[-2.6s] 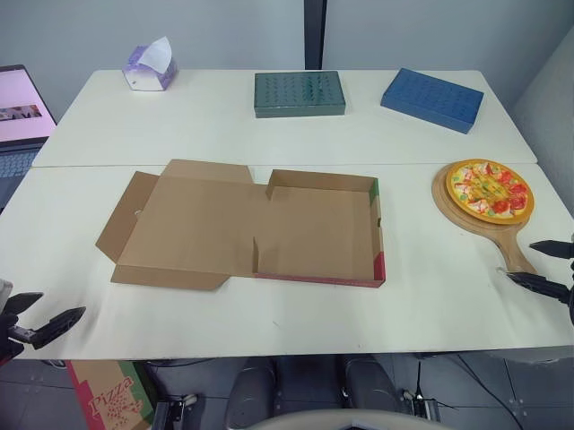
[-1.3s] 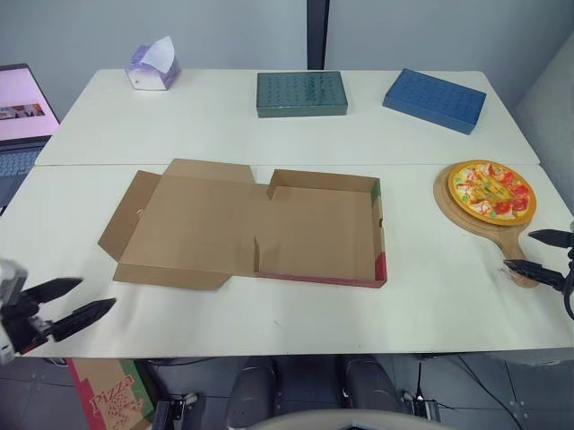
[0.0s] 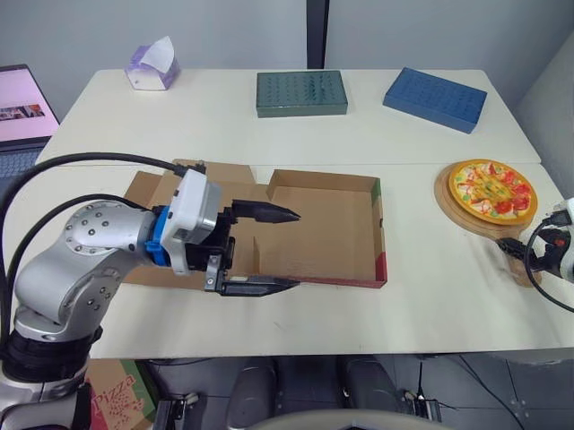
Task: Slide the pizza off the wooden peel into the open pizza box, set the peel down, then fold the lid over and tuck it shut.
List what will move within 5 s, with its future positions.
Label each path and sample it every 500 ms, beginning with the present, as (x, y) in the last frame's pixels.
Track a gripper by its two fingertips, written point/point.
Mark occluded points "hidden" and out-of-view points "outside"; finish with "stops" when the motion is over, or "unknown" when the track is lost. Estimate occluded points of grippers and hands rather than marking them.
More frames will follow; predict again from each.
toy pizza: (491, 191) (488, 189) (481, 181) (458, 149) (432, 127) (388, 147) (344, 168) (315, 199) (308, 232) (314, 237) (314, 237)
wooden pizza peel: (482, 210) (479, 207) (474, 201) (455, 170) (432, 149) (394, 164) (356, 179) (335, 174) (356, 141) (410, 126) (453, 176)
left gripper: (300, 217)/(300, 283) (304, 220)/(304, 286) (300, 217)/(301, 281) (263, 213)/(272, 268) (233, 212)/(249, 259) (229, 220)/(246, 269) (226, 229)/(243, 279) (226, 232)/(242, 282) (227, 225)/(245, 275) (245, 213)/(261, 265) (291, 197)/(304, 256)
right gripper: (496, 241)/(502, 249) (485, 243)/(489, 247) (491, 237)/(494, 242) (494, 203)/(485, 213) (489, 176)/(472, 191) (452, 176)/(441, 194) (416, 177)/(410, 197) (398, 167)/(396, 189) (421, 139)/(415, 163) (469, 141)/(459, 162) (479, 215)/(479, 222)

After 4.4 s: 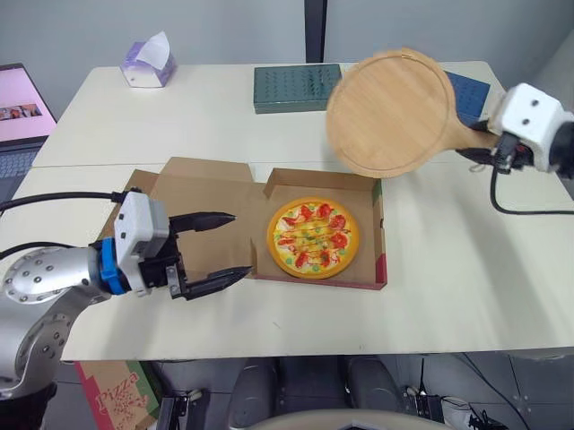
wooden pizza peel: (402, 116) (445, 166) (465, 195) (466, 202) stops
cardboard pizza box: (248, 226) (248, 226) (248, 226) (248, 226) (248, 226) (248, 226) (248, 226) (248, 226) (245, 222) (244, 205) (248, 182)
left gripper: (236, 217)/(252, 267) (282, 200)/(296, 258) (307, 198)/(318, 259) (308, 202)/(318, 263) (208, 214)/(240, 247) (132, 286)/(156, 282) (159, 266)/(159, 288) (154, 252)/(152, 281) (153, 252)/(153, 267) (157, 226)/(158, 230) (170, 194)/(170, 198)
right gripper: (467, 126)/(455, 150) (477, 200)/(475, 210) (478, 236)/(480, 241) (485, 236)/(491, 247) (471, 178)/(441, 211) (378, 184)/(379, 237) (368, 192)/(373, 247) (367, 192)/(374, 248) (368, 190)/(375, 245) (378, 176)/(373, 225) (386, 163)/(382, 193)

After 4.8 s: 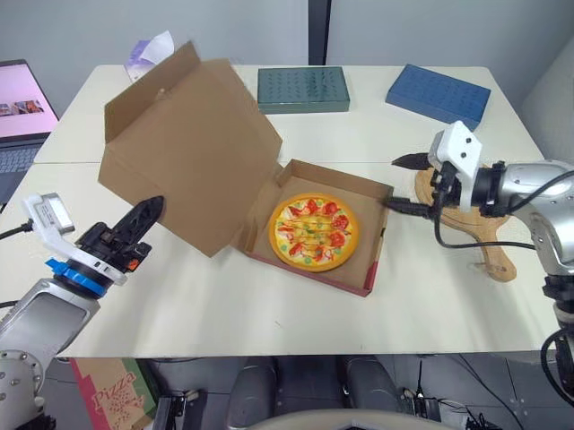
toy pizza: (314, 232) (315, 230) (310, 235) (293, 236) (283, 236) (282, 237) (283, 238) (283, 238) (284, 238) (287, 239) (291, 237)
cardboard pizza box: (244, 185) (253, 177) (269, 177) (284, 181) (286, 185) (287, 186) (288, 186) (289, 186) (289, 184) (291, 178) (300, 174)
left gripper: (163, 196)/(163, 201) (181, 190)/(181, 194) (193, 173)/(192, 177) (203, 151)/(203, 156) (208, 143)/(207, 147) (209, 141)/(208, 145) (210, 139)/(209, 144) (211, 138)/(210, 143) (211, 137)/(210, 141) (215, 130)/(214, 135) (230, 119)/(231, 123)
right gripper: (391, 162)/(381, 201) (378, 165)/(384, 182) (381, 196)/(384, 202) (375, 230)/(377, 233) (362, 250)/(363, 254) (372, 214)/(365, 224) (389, 165)/(371, 182) (378, 146)/(365, 159) (356, 144)/(356, 148) (363, 137)/(364, 141) (377, 137)/(376, 141)

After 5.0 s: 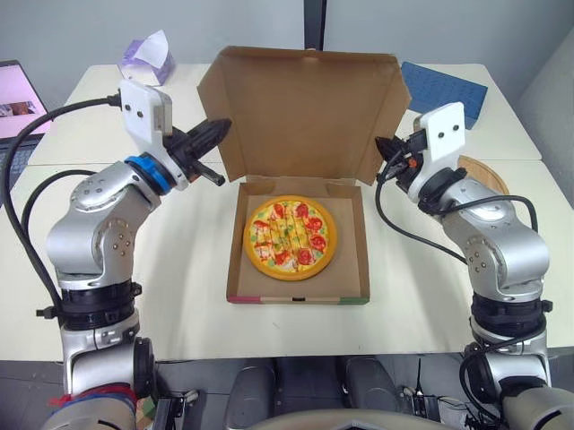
toy pizza: (291, 237) (293, 243) (294, 248) (296, 248) (306, 237) (310, 235) (310, 239) stops
cardboard pizza box: (300, 174) (302, 186) (304, 196) (308, 194) (321, 185) (326, 190) (325, 205) (325, 218) (326, 228) stops
left gripper: (230, 119)/(231, 123) (228, 134)/(229, 138) (227, 145)/(228, 149) (229, 140)/(231, 144) (249, 134)/(250, 138) (255, 142)/(257, 146) (252, 160)/(254, 164) (250, 176)/(252, 179) (250, 188)/(253, 191) (235, 193)/(275, 206) (225, 195)/(265, 215)
right gripper: (377, 137)/(376, 141) (375, 146)/(374, 150) (373, 153)/(372, 156) (377, 151)/(376, 154) (390, 147)/(388, 151) (393, 153)/(392, 156) (391, 164)/(390, 168) (390, 176)/(388, 179) (390, 187)/(387, 190) (400, 193)/(357, 199) (398, 192)/(352, 197)

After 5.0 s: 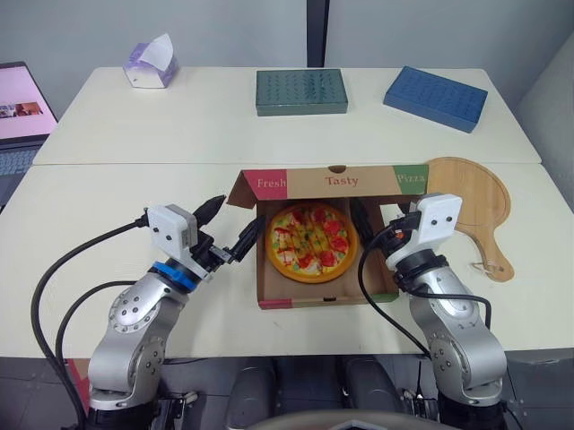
cardboard pizza box: (327, 231) (328, 225) (328, 220) (329, 215) (329, 227) (331, 238) (331, 238) (330, 234) (329, 230) (325, 235) (328, 243)
left gripper: (225, 195)/(265, 215) (236, 190)/(263, 202) (246, 184)/(261, 189) (257, 180)/(261, 180) (258, 195)/(262, 195) (254, 210)/(264, 213) (254, 200)/(264, 205) (255, 178)/(260, 182) (257, 155)/(257, 159) (284, 177)/(284, 180) (283, 204)/(283, 209)
right gripper: (398, 192)/(352, 197) (399, 188)/(352, 193) (399, 185)/(352, 189) (400, 182)/(352, 185) (398, 187)/(351, 195) (397, 194)/(352, 202) (397, 196)/(353, 203) (397, 196)/(353, 201) (396, 196)/(353, 200) (410, 212)/(372, 226) (424, 230)/(403, 245)

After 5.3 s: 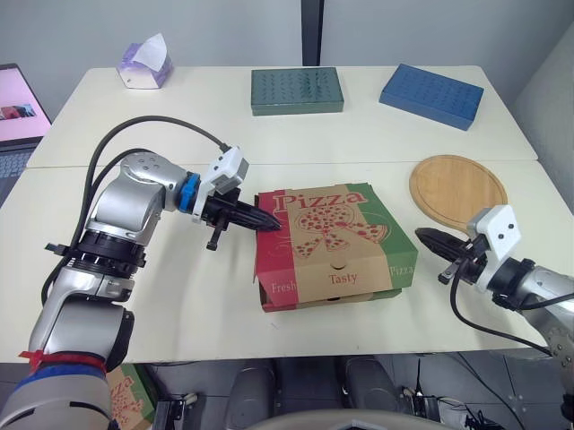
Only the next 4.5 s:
left gripper: (281, 224)/(280, 228) (279, 222)/(278, 226) (286, 227)/(285, 230) (293, 231)/(291, 235) (298, 237)/(296, 241) (299, 246)/(298, 250) (301, 255)/(299, 259) (302, 258)/(300, 261) (301, 256)/(299, 259) (300, 253)/(298, 257)
right gripper: (416, 229)/(415, 233) (396, 251)/(396, 255) (395, 245)/(390, 267) (394, 240)/(384, 279) (392, 238)/(379, 288) (387, 243)/(375, 292) (383, 247)/(371, 297) (422, 237)/(403, 280) (409, 264)/(404, 285) (398, 279)/(398, 284)

